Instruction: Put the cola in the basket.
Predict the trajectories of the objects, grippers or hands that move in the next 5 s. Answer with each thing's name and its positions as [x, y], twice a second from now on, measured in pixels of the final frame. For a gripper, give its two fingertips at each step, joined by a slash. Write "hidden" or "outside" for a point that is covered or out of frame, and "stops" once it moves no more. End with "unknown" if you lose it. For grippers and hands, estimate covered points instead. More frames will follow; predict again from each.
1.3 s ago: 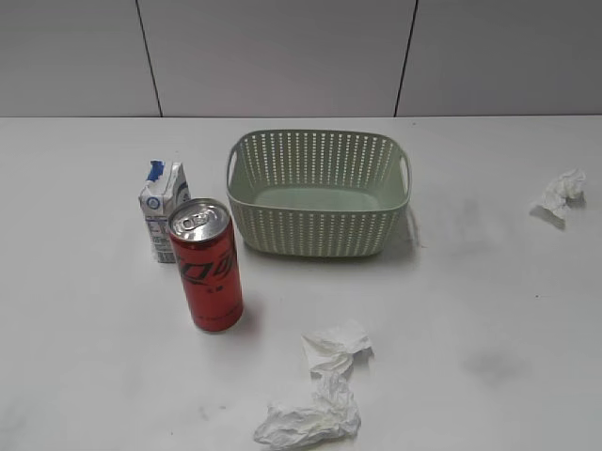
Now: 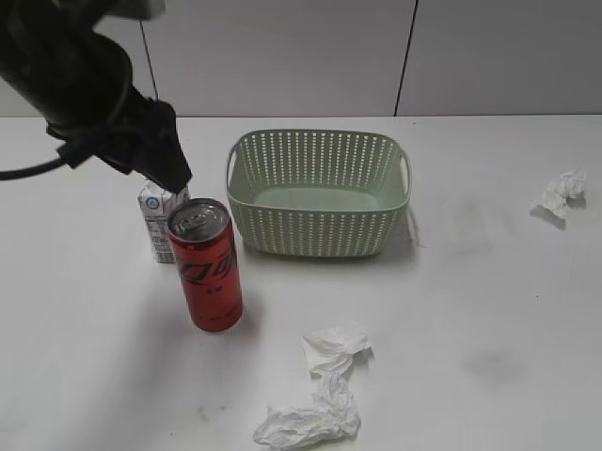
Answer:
robot's left gripper: [141, 166]/[181, 184] [183, 203]/[183, 203] [130, 75]/[130, 75] [52, 47]/[99, 69] outside outside outside outside outside outside [79, 172]/[115, 203]

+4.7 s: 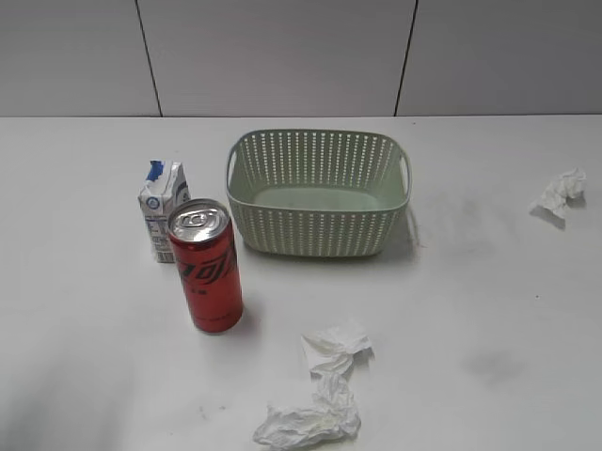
red cola can: [207, 265] [207, 265] [207, 265] [206, 268] [200, 261] [187, 170] [238, 67] [303, 139] [312, 157] [320, 175] [320, 175]
robot's left gripper: outside [139, 161]/[173, 198] [183, 202]/[218, 241] [190, 225]/[222, 263] [193, 246]/[221, 275] [152, 125]/[187, 156] [223, 5]/[263, 29] [296, 119]/[329, 141] [301, 144]/[332, 167] [308, 127]/[349, 150] outside

